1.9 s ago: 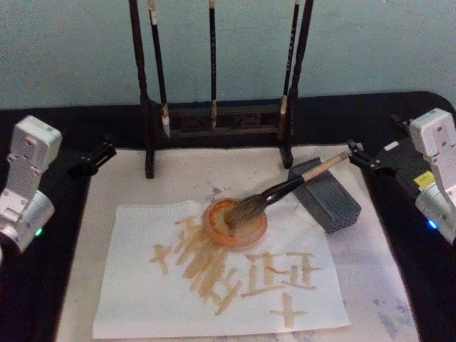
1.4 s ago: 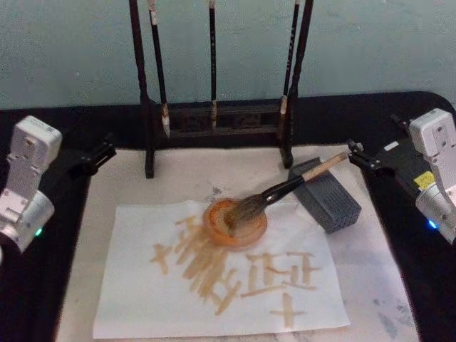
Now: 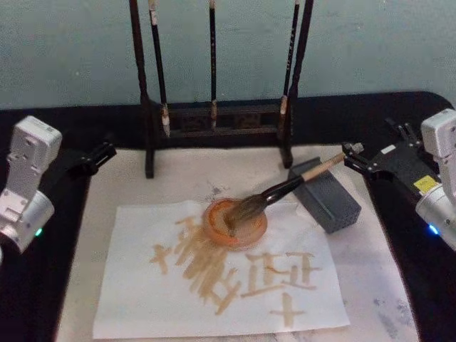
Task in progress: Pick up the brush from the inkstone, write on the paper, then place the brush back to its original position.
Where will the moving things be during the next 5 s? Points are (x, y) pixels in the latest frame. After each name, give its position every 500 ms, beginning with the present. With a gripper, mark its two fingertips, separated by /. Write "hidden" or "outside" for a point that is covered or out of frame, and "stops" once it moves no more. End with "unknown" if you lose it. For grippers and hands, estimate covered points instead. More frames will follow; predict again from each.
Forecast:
robot's right gripper: (345, 148)/(387, 126) (339, 160)/(380, 140) (328, 174)/(365, 161) (326, 175)/(358, 169) (328, 170)/(354, 172) (334, 162)/(355, 169) (342, 154)/(357, 167) (345, 152)/(357, 167) (343, 149)/(352, 166) (340, 148)/(347, 166) (340, 147)/(347, 166)

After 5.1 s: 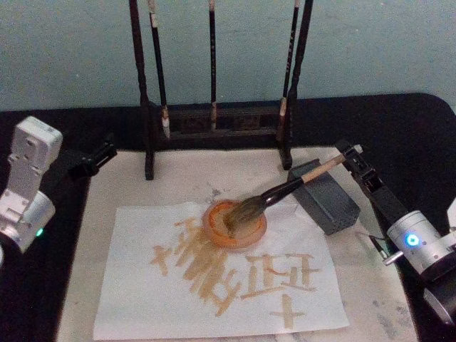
large calligraphy brush: (285, 188) (285, 188) (285, 188) (285, 188) (285, 188) (285, 188) (280, 189) (265, 191) (249, 193) (241, 192) (235, 190)
round orange ink dish: (235, 224) (235, 224) (235, 224) (235, 224) (235, 224) (235, 224) (235, 224) (227, 226) (214, 230) (209, 231) (209, 231)
white paper with brown strokes: (220, 269) (220, 269) (220, 269) (220, 269) (220, 269) (220, 269) (220, 269) (218, 270) (213, 270) stops
robot's right gripper: (340, 148)/(348, 166) (339, 149)/(348, 168) (340, 148)/(348, 167) (341, 151)/(346, 163) (343, 156)/(345, 160) (343, 156)/(345, 160) (340, 156)/(342, 159) (317, 155)/(320, 156) (296, 157)/(300, 157) (280, 154)/(285, 152) (261, 158)/(267, 155)

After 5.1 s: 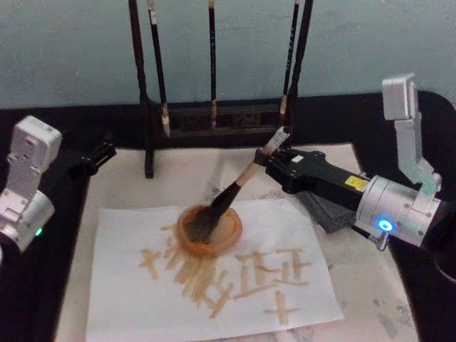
large calligraphy brush: (234, 190) (237, 183) (234, 185) (229, 189) (229, 193) (227, 202) (220, 216) (219, 226) (239, 217) (246, 209) (234, 205)
robot's right gripper: (260, 157)/(265, 154) (258, 148)/(264, 144) (248, 153)/(253, 146) (231, 158)/(236, 151) (229, 157)/(234, 149) (225, 169)/(229, 161) (210, 193)/(215, 185) (219, 188)/(224, 181) (240, 178)/(245, 171) (258, 170)/(263, 163) (242, 162)/(247, 154)

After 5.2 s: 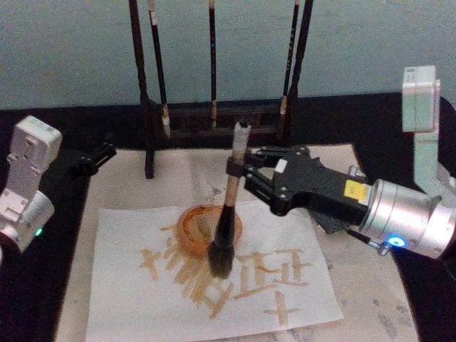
large calligraphy brush: (229, 204) (217, 219) (231, 216) (253, 207) (258, 197) (243, 185) (227, 172) (226, 162) (229, 153) (239, 155) (257, 155)
robot's right gripper: (231, 166)/(235, 158) (217, 181)/(222, 173) (233, 178)/(238, 171) (258, 168)/(262, 161) (266, 158)/(271, 151) (245, 146)/(250, 139) (233, 125)/(238, 120) (234, 114)/(239, 110) (239, 106)/(245, 103) (255, 109)/(260, 107) (275, 112)/(279, 111)

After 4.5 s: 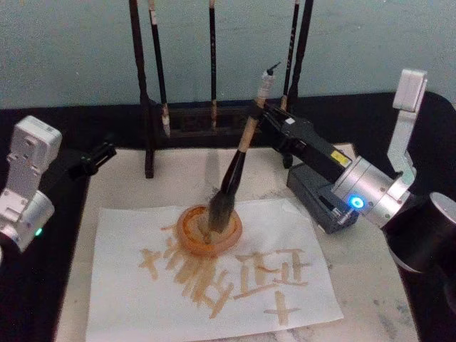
large calligraphy brush: (239, 155) (257, 155) (258, 157) (257, 159) (257, 166) (260, 171) (264, 176) (267, 179) (270, 182) (273, 184) (277, 186)
robot's right gripper: (255, 109)/(260, 107) (275, 112)/(279, 111) (280, 112)/(284, 112) (283, 111)/(286, 113) (288, 119)/(291, 121) (292, 126)/(295, 129) (297, 133)/(300, 136) (302, 138)/(305, 141) (306, 145)/(309, 148) (313, 147)/(316, 150) (304, 141)/(309, 143)

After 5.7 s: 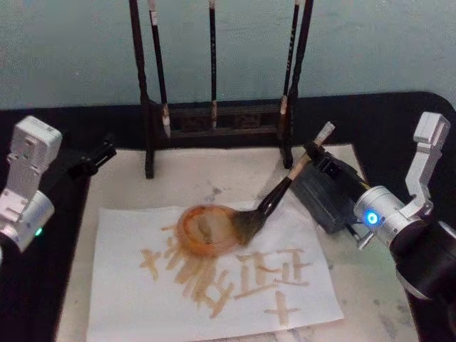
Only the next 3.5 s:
robot's right gripper: (311, 148)/(316, 151) (314, 151)/(320, 154) (309, 150)/(322, 156) (309, 152)/(336, 166) (323, 157)/(355, 171) (329, 153)/(366, 161) stops

